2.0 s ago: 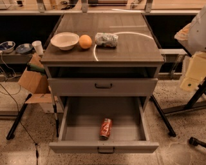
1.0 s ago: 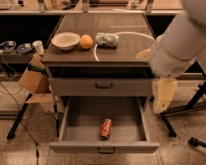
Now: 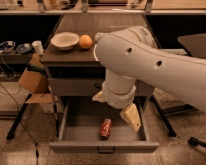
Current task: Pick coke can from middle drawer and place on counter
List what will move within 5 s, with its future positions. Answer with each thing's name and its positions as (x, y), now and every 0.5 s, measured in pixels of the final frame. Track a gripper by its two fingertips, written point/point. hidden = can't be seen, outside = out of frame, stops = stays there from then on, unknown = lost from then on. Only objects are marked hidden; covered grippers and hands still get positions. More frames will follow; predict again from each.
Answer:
white gripper with yellow fingers: (93, 99)/(136, 131) (91, 99)/(134, 130) (84, 98)/(125, 126) (78, 99)/(117, 122) (71, 101)/(108, 119) (71, 103)/(106, 120) (71, 103)/(105, 120) (78, 104)/(110, 121) (86, 107)/(115, 123) (86, 111)/(114, 126) (86, 115)/(114, 128)

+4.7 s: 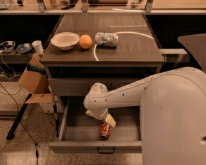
red coke can: (106, 129) (106, 129) (106, 129) (106, 129) (102, 127) (106, 126) (110, 122) (116, 116) (123, 103) (129, 86) (131, 70)
white gripper with yellow fingers: (86, 113)/(114, 127) (86, 116)/(114, 129) (87, 119)/(114, 131) (88, 122)/(112, 132) (94, 125)/(107, 131) (97, 124)/(110, 131) (101, 121)/(115, 128) (106, 114)/(121, 121) (112, 102)/(128, 109) (117, 85)/(135, 93) (119, 70)/(137, 78)

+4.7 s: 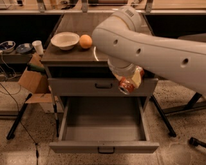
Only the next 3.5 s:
red coke can: (131, 80) (131, 66) (131, 51) (130, 43) (130, 45) (130, 47) (130, 48) (127, 47)
white gripper with yellow fingers: (119, 80)/(137, 88) (119, 65)/(136, 73) (119, 50)/(135, 59) (119, 40)/(135, 50) (120, 42)/(134, 52) (121, 43)/(134, 54) (121, 44)/(133, 55) (118, 40)/(133, 54)

